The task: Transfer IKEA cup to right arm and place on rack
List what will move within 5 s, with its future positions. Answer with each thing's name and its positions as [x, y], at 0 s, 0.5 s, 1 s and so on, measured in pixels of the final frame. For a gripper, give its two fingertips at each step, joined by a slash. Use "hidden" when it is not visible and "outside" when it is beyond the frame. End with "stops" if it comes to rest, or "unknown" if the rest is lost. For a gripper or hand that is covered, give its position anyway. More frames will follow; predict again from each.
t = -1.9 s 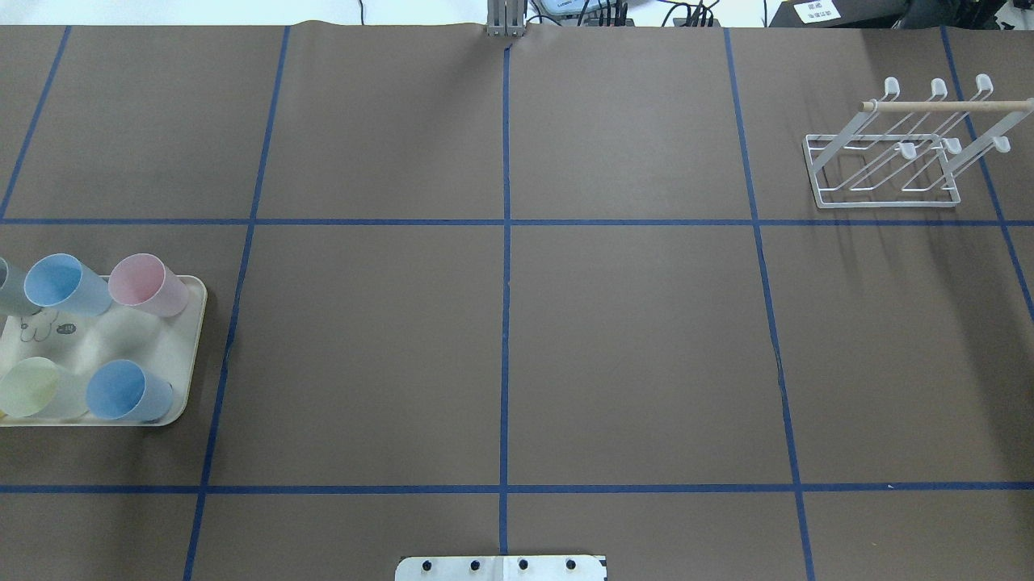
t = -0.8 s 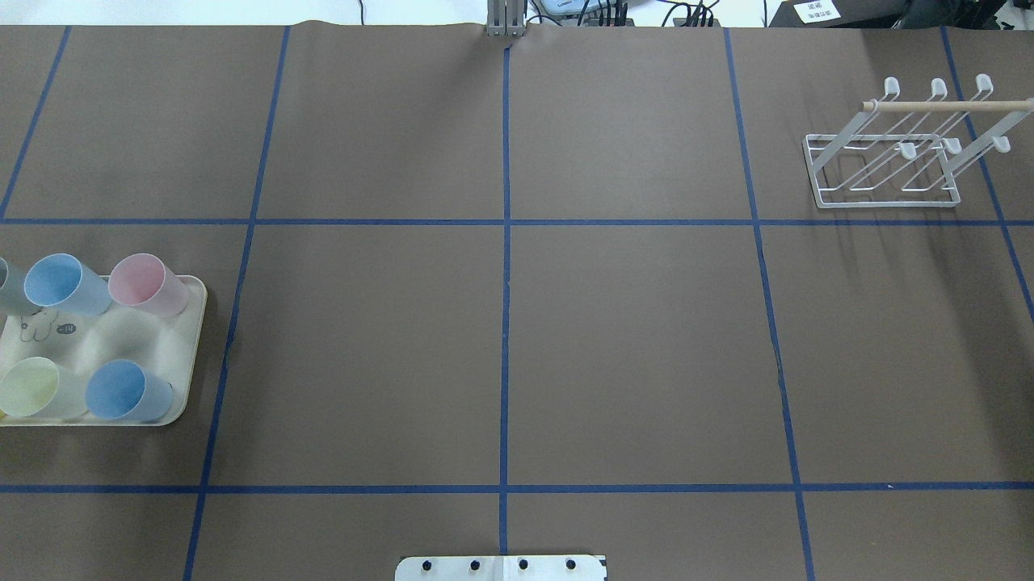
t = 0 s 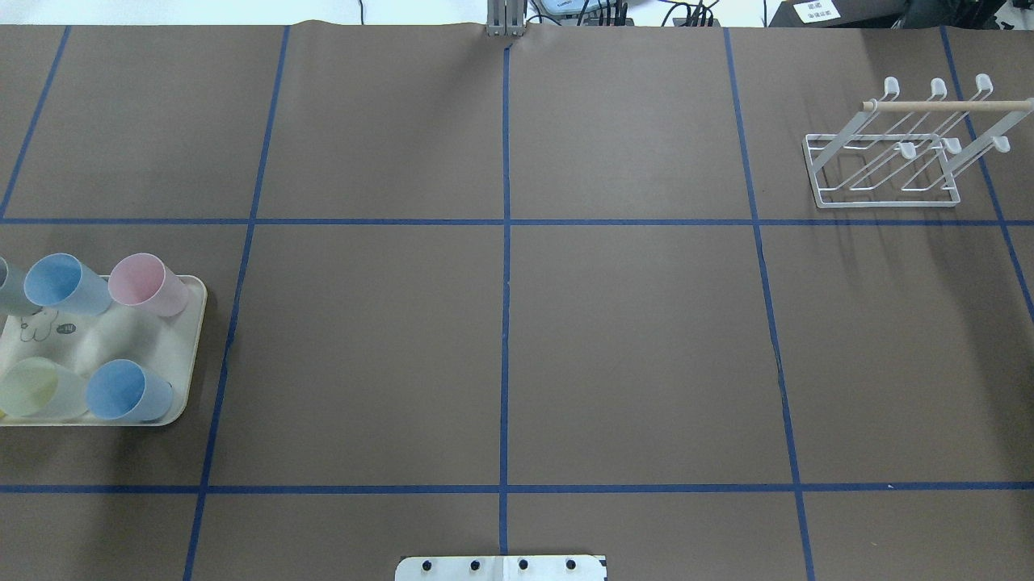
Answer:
grey cup: [7, 287] [7, 287] hidden hidden hidden [21, 153] [166, 146] [406, 162] [481, 137] [478, 105] [485, 120]
robot's left gripper: outside outside outside outside outside [7, 157]/[8, 156] [245, 172]/[247, 170] [416, 202]/[417, 200] [465, 159]/[465, 156] [461, 138]/[461, 135] [465, 146]/[465, 143]
robot's right gripper: outside outside outside outside outside [1022, 224]/outside [929, 184]/[970, 185] [805, 156]/[856, 170] [663, 181]/[715, 205] [571, 186]/[611, 233] [530, 163]/[552, 230]

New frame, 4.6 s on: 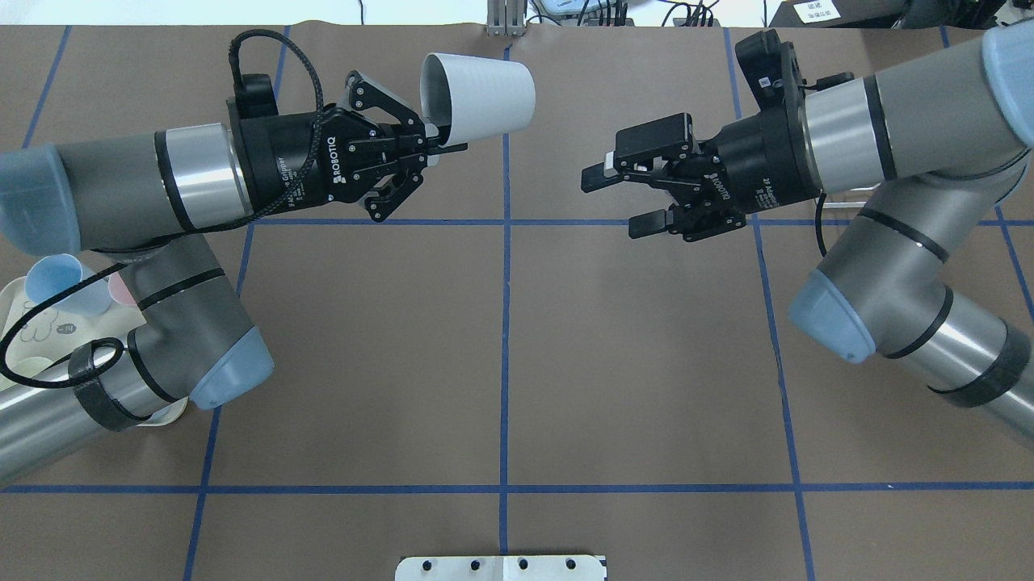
grey cup: [477, 98] [487, 126] [496, 152] [492, 157] [493, 166] [482, 159] [502, 152] [610, 141] [730, 115] [846, 87] [915, 104]
robot's left gripper: [461, 137]/[461, 134] [468, 154]/[468, 151] [478, 197]/[477, 194] [475, 204]/[475, 200] [480, 222]/[476, 200] [471, 253]/[455, 166] [450, 230]/[428, 137] [373, 157]/[348, 77] [334, 146]/[332, 87] [323, 153]/[330, 100] [323, 157]/[331, 105]
robot's right gripper: [560, 185]/[595, 236] [527, 156]/[547, 226] [525, 128]/[533, 210] [524, 121]/[529, 205] [513, 130]/[517, 202] [511, 131]/[514, 190] [538, 125]/[538, 182] [643, 135]/[646, 174] [774, 96]/[788, 120] [895, 63]/[923, 77] [925, 105]/[958, 114]

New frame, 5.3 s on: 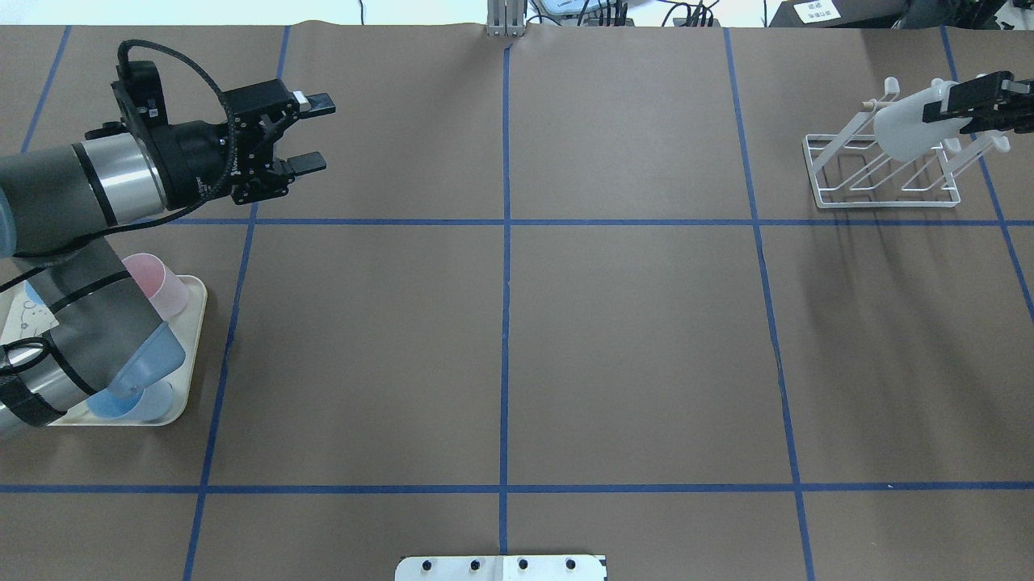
grey cup: [919, 124] [923, 128] [926, 132] [929, 133] [922, 141] [897, 164] stops
robot's left gripper: [323, 157]/[331, 106] [323, 158]/[331, 107] [324, 157]/[331, 106] [323, 157]/[331, 107] [323, 158]/[331, 107] [302, 169]/[319, 130] [158, 151]/[193, 136] outside/[27, 225] outside outside outside
robot's right gripper: [927, 116]/[960, 125] [915, 130]/[950, 139] [924, 135]/[959, 143] [936, 127]/[971, 136] [923, 140]/[958, 149] [911, 140]/[962, 152] [908, 134]/[959, 147] [903, 135]/[954, 149] [897, 135]/[948, 149] stops

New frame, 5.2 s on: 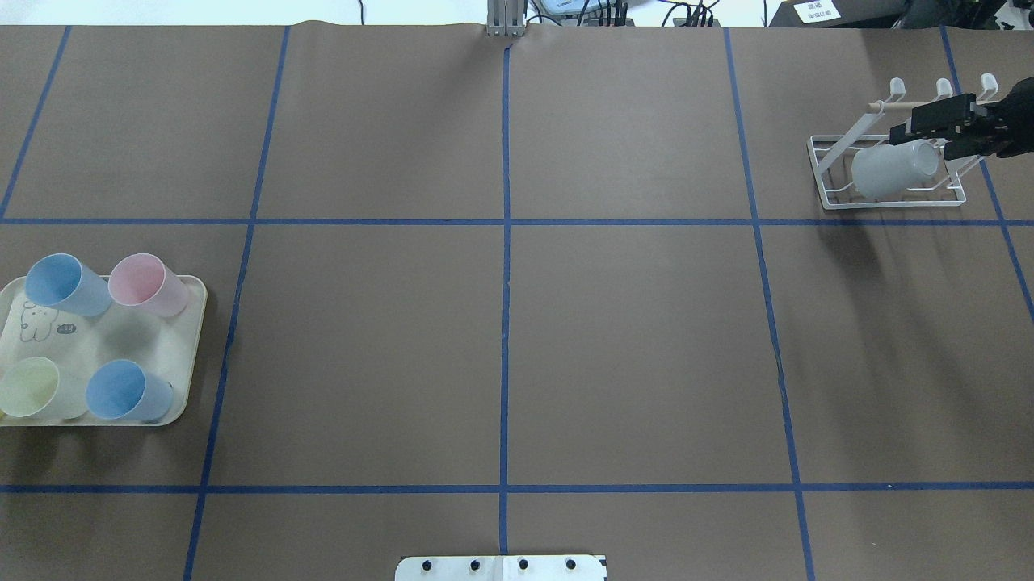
yellow cup: hidden hidden hidden [19, 231] [148, 149] [257, 130] [393, 134] [431, 137] [460, 153] [476, 178] [489, 192]
robot's left gripper: outside outside outside outside [136, 168]/[136, 167] [293, 156]/[294, 155] [400, 160]/[401, 158] [433, 162]/[433, 160] [456, 197]/[456, 195] [468, 212]/[467, 209] [475, 227]/[474, 224]
robot's right gripper: [894, 139]/[944, 152] [891, 138]/[942, 151] [881, 141]/[931, 155] [855, 147]/[905, 165] [792, 142]/[839, 171] [730, 135]/[774, 176] [686, 144]/[721, 194] [667, 150]/[688, 210] [633, 140]/[634, 215] [605, 134]/[605, 212] [601, 137]/[601, 215]

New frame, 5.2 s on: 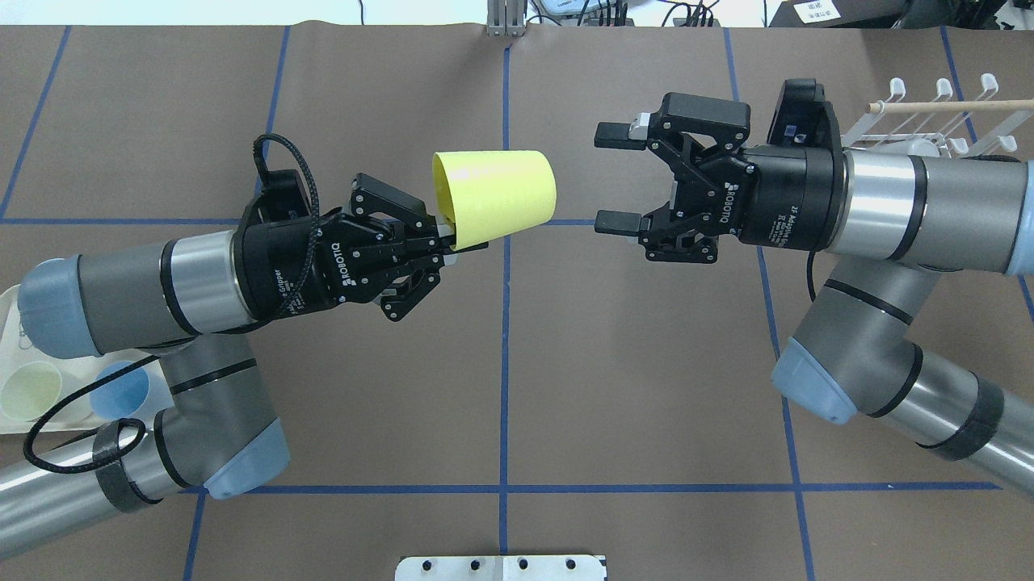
yellow cup: [493, 197] [517, 208] [529, 215] [540, 221] [547, 224] [579, 212] [691, 165] [803, 118] [898, 91] [956, 101] [990, 120]
robot's left gripper: [483, 234]/[482, 231] [507, 246]/[507, 244] [527, 264]/[527, 261] [533, 264]/[533, 261] [536, 266]/[532, 246] [514, 276]/[495, 191] [482, 245]/[469, 170] [467, 234]/[464, 170] [461, 239]/[462, 180] stops
robot's right gripper: [596, 140]/[597, 218] [582, 151]/[582, 229] [574, 153]/[574, 231] [569, 163]/[568, 239] [560, 178]/[560, 233] [589, 161]/[585, 212] [675, 157]/[680, 186] [773, 98]/[792, 119] [931, 62]/[962, 74] [987, 85]/[1027, 87] [987, 97]/[1029, 98]

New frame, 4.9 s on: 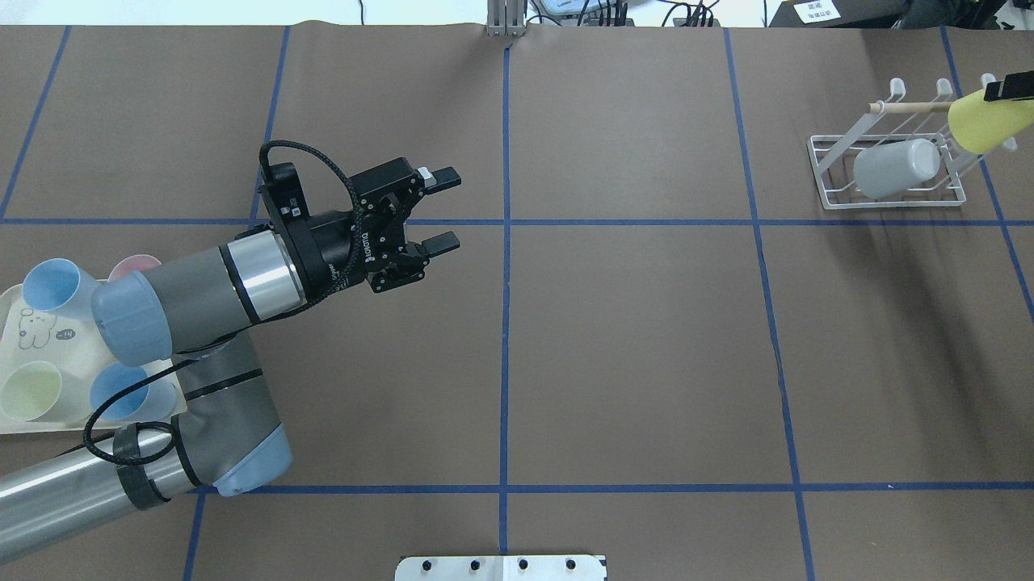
yellow cup: [992, 116] [985, 130] [980, 134] [966, 145] [952, 155] [945, 163] stops
robot's left gripper: [455, 235]/[455, 178] [455, 237]/[455, 181] [454, 238]/[455, 182] [454, 238]/[455, 182] [454, 238]/[455, 183] [440, 237]/[445, 186] [329, 208]/[347, 175] [121, 126]/[157, 109] outside/[41, 142] outside/[39, 216] outside/[25, 271]
robot's right gripper: [990, 93]/[1032, 94] [979, 106]/[1020, 108] [972, 113]/[1014, 114] [964, 119]/[1006, 120] [955, 122]/[997, 122] [936, 123]/[994, 122] [934, 130]/[992, 129] [942, 156]/[997, 163] [939, 167]/[992, 174] stops

